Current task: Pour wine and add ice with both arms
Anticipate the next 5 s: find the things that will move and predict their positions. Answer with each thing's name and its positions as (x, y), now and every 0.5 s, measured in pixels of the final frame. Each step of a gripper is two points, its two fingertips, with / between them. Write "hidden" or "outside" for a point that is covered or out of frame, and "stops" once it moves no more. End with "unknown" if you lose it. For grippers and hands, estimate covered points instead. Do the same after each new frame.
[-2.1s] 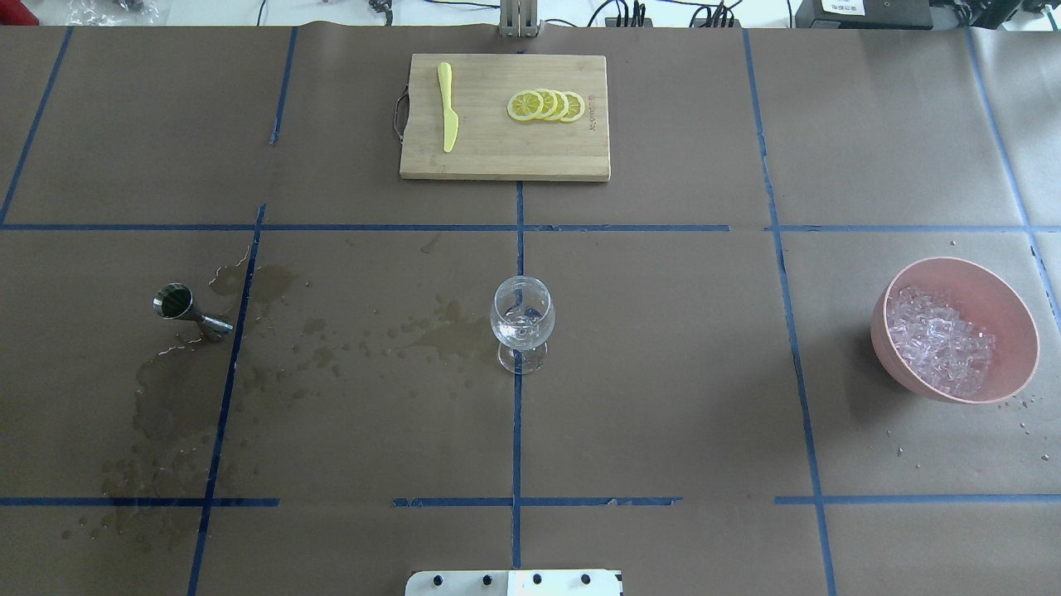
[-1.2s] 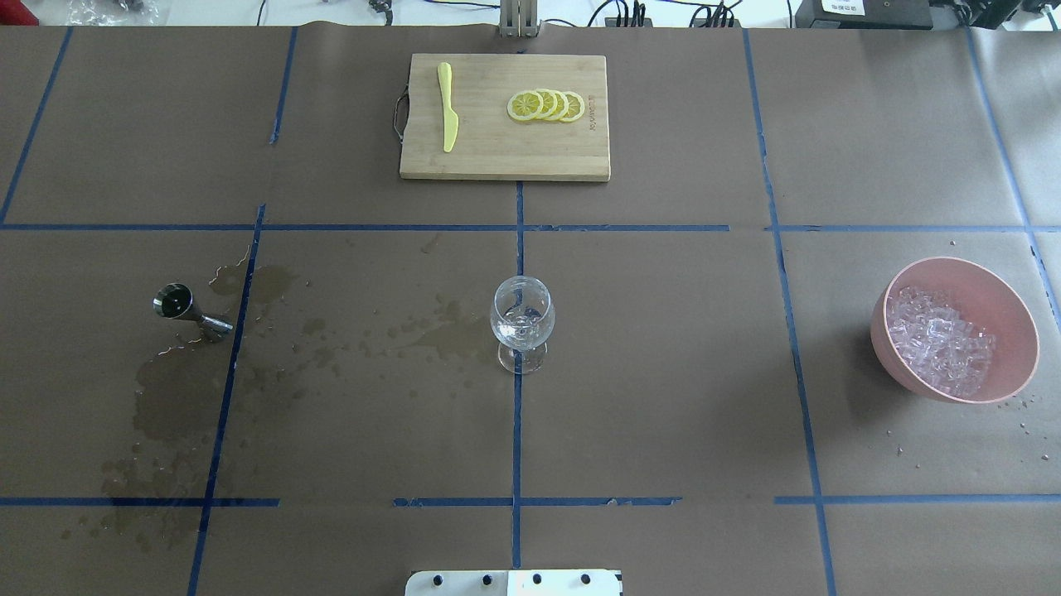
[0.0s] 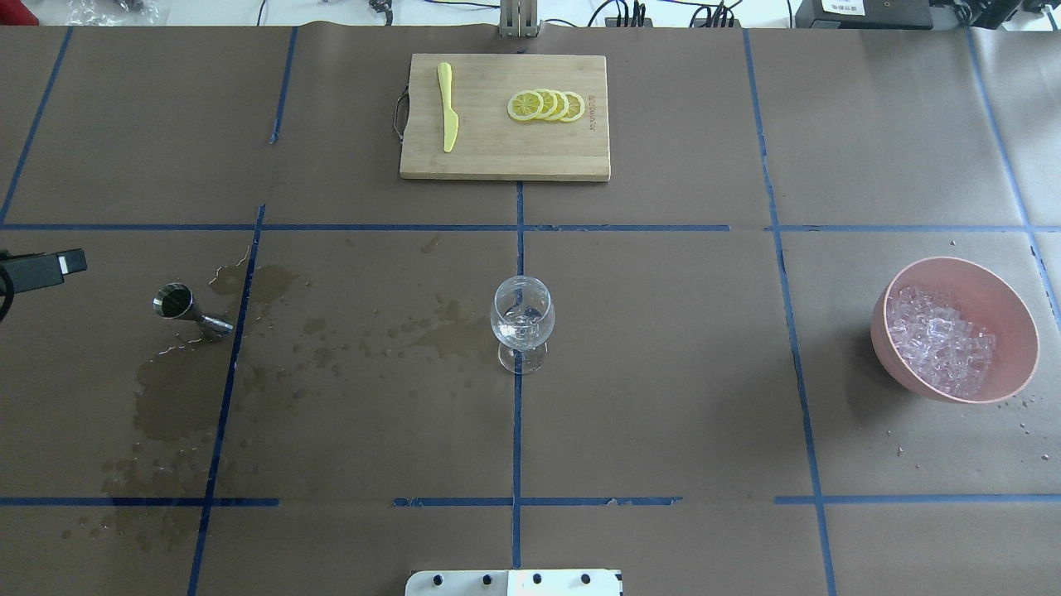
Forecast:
steel jigger: (192, 313) (192, 313) (192, 313) (192, 313) (192, 313) (192, 313) (192, 312) (192, 307) (193, 289) (211, 261) (256, 237)
robot's left gripper: (15, 262)/(84, 263) (81, 353)/(152, 346) (142, 371)/(208, 366) (157, 352)/(220, 349) (174, 322)/(233, 317) (169, 298)/(219, 292) (183, 294)/(219, 290) (190, 293)/(217, 290) (202, 275)/(216, 273) (217, 245)/(232, 244) (264, 224)/(280, 224)

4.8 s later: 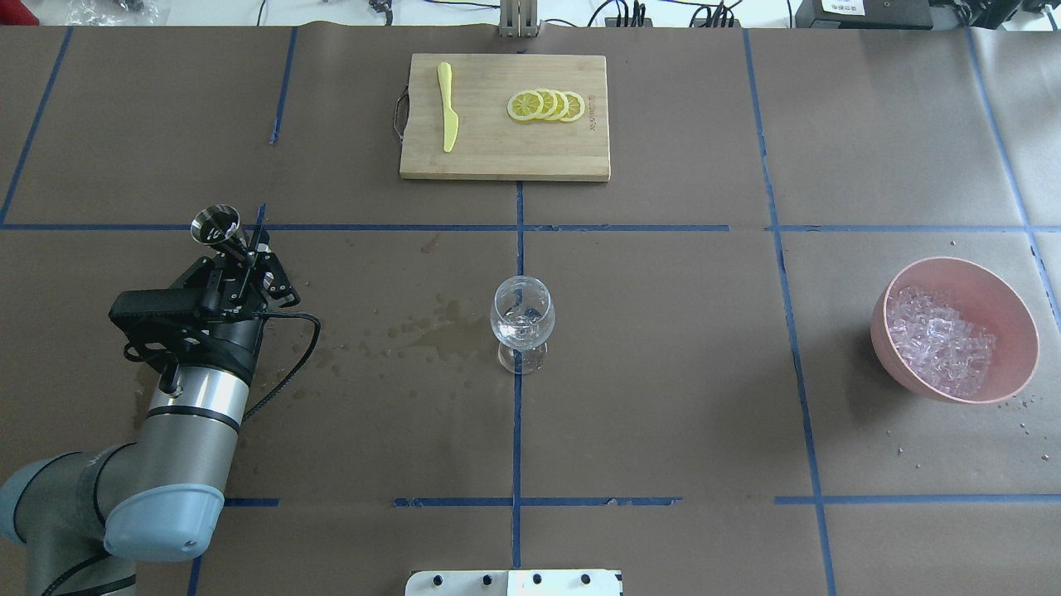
steel jigger: (234, 243) (300, 224) (364, 206) (398, 220) (431, 233) (441, 262) (441, 279) (441, 280) (438, 276) (433, 269) (431, 267)
robot's left gripper: (247, 230)/(262, 229) (296, 212)/(313, 212) (380, 197)/(398, 199) (433, 213)/(450, 217) (435, 223)/(451, 228) (438, 243)/(453, 250) (445, 257)/(458, 266) (443, 252)/(453, 262) (440, 244)/(448, 254) (433, 235)/(438, 245) (429, 230)/(432, 240)

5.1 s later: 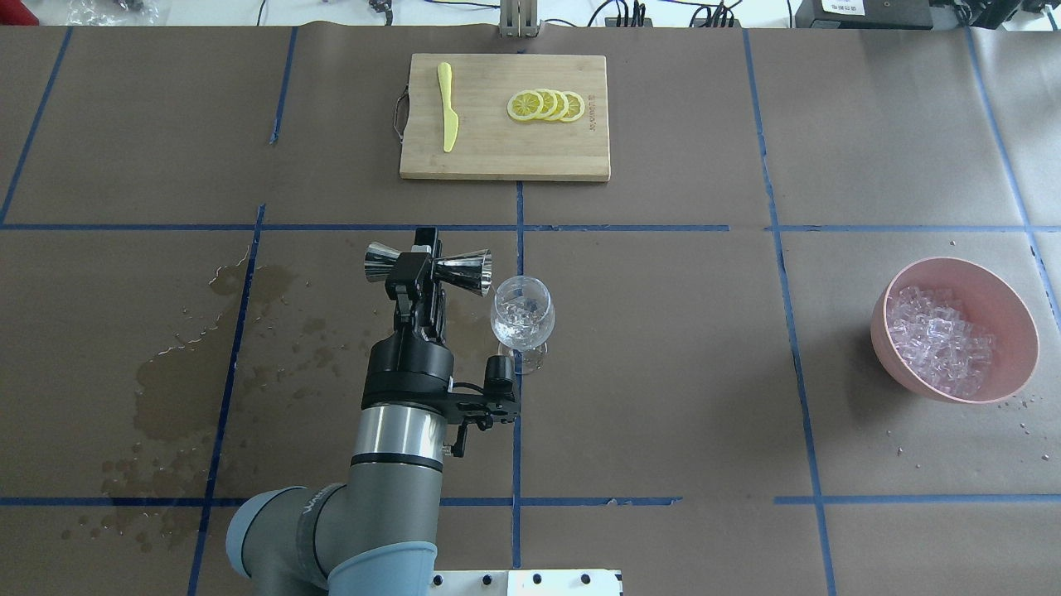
steel jigger: (431, 267) (431, 274) (423, 276) (413, 277) (411, 284) (370, 297) (306, 312) (284, 315) (263, 319) (240, 311) (220, 302)
robot's left gripper: (429, 231)/(433, 240) (428, 237)/(435, 246) (421, 250)/(434, 258) (405, 248)/(423, 253) (426, 261)/(443, 265) (392, 280)/(408, 283) (307, 295)/(322, 299) (269, 296)/(284, 299) (266, 298)/(281, 301) (255, 289)/(271, 292) (228, 283)/(243, 286)
robot's right gripper: outside outside outside outside outside outside outside (1046, 193)/outside (1007, 207)/outside (1003, 214)/outside (1001, 215)/outside

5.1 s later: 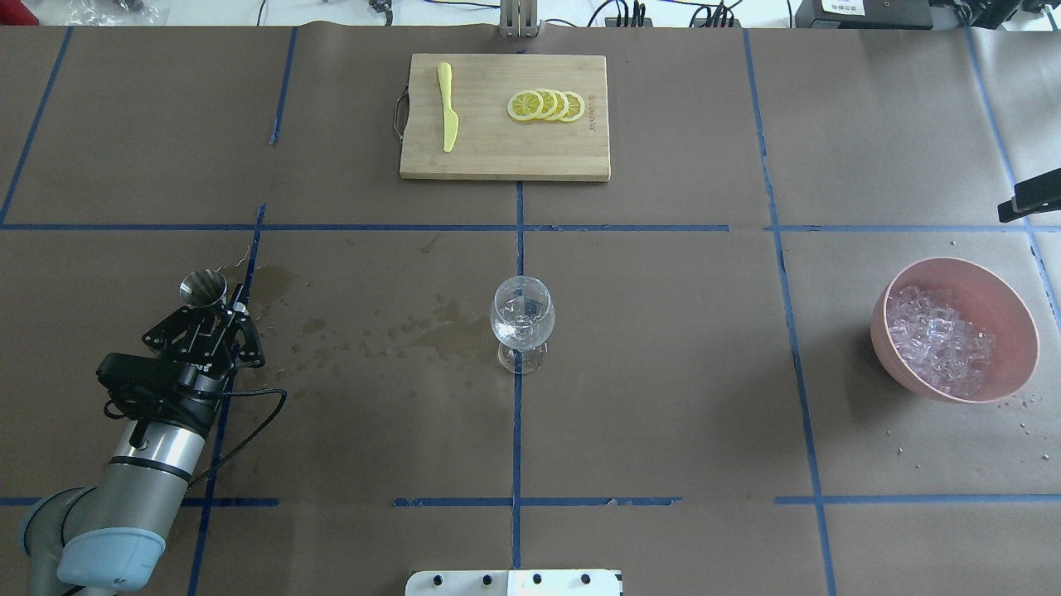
steel jigger: (217, 301) (199, 302) (174, 296) (174, 296) (174, 296) (175, 296) (175, 295) (178, 295) (181, 295) (181, 304) (181, 307)
robot's left gripper: (229, 283)/(244, 286) (210, 283)/(224, 285) (187, 277)/(202, 278) (186, 276)/(200, 277) (186, 276)/(201, 277) (187, 276)/(201, 277) (187, 276)/(202, 277) (190, 275)/(205, 277) (194, 276)/(208, 277) (194, 286)/(207, 287) (192, 290)/(206, 290)
robot's right gripper: (1001, 215)/outside (1001, 221)/outside (969, 253)/(1035, 261) (924, 285)/(989, 296) (907, 309)/(972, 320) (905, 322)/(967, 331) (911, 325)/(952, 330) (920, 325)/(940, 328) (922, 319)/(941, 321) (924, 308)/(943, 311) (923, 306)/(942, 309)

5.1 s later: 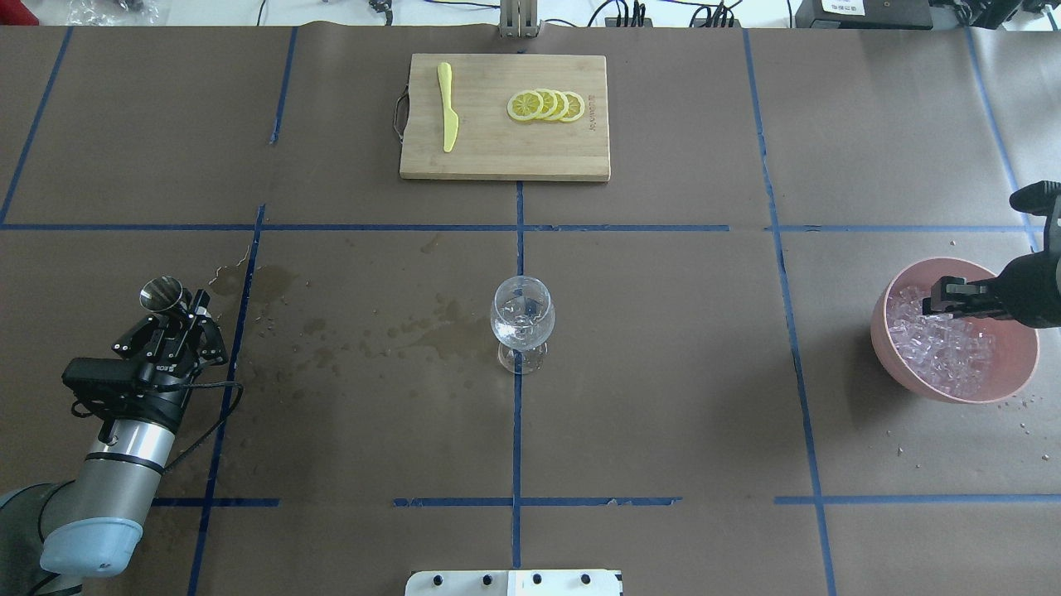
clear ice cube: (927, 308) (927, 308) (927, 308) (927, 307) (926, 306) (925, 305) (924, 305) (924, 305) (923, 305) (900, 308) (820, 284)
robot's left gripper: (192, 290)/(206, 291) (195, 293)/(209, 294) (200, 295)/(213, 296) (195, 297)/(221, 299) (194, 298)/(230, 302) (185, 300)/(249, 311) (175, 306)/(238, 322) (182, 324)/(242, 345) (174, 335)/(234, 359) (149, 328)/(211, 353) (118, 318)/(181, 345)
robot's right gripper: (923, 306)/(942, 309) (923, 306)/(942, 309) (922, 306)/(941, 309) (922, 306)/(941, 308) (921, 305)/(941, 308) (920, 304)/(939, 307) (920, 303)/(939, 306) (920, 303)/(939, 306) (919, 303)/(937, 306) (898, 305)/(916, 308) (811, 274)/(828, 280)

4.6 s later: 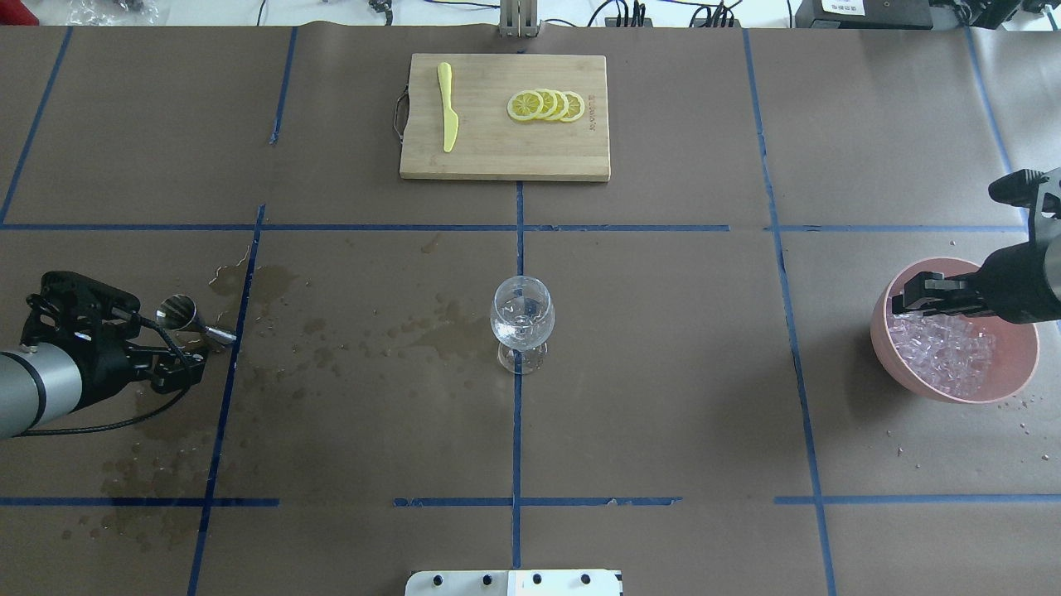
clear ice cube: (897, 308) (811, 281) (676, 291) (556, 309) (511, 332) (517, 316) stops
robot's left gripper: (144, 326)/(207, 351) (115, 317)/(179, 344) (50, 274)/(114, 309) (5, 239)/(71, 278) (2, 236)/(69, 276) (2, 235)/(69, 275) (2, 235)/(69, 275) (1, 234)/(68, 274) outside/(63, 272) outside/(0, 265) outside
robot's right gripper: (891, 304)/(910, 307) (800, 271)/(817, 277) (647, 256)/(665, 265) (534, 303)/(553, 310) (502, 324)/(522, 330) (507, 305)/(527, 311) (508, 299)/(528, 306) (495, 289)/(546, 308) (531, 258)/(601, 285) (643, 239)/(720, 248) (801, 230)/(876, 213)

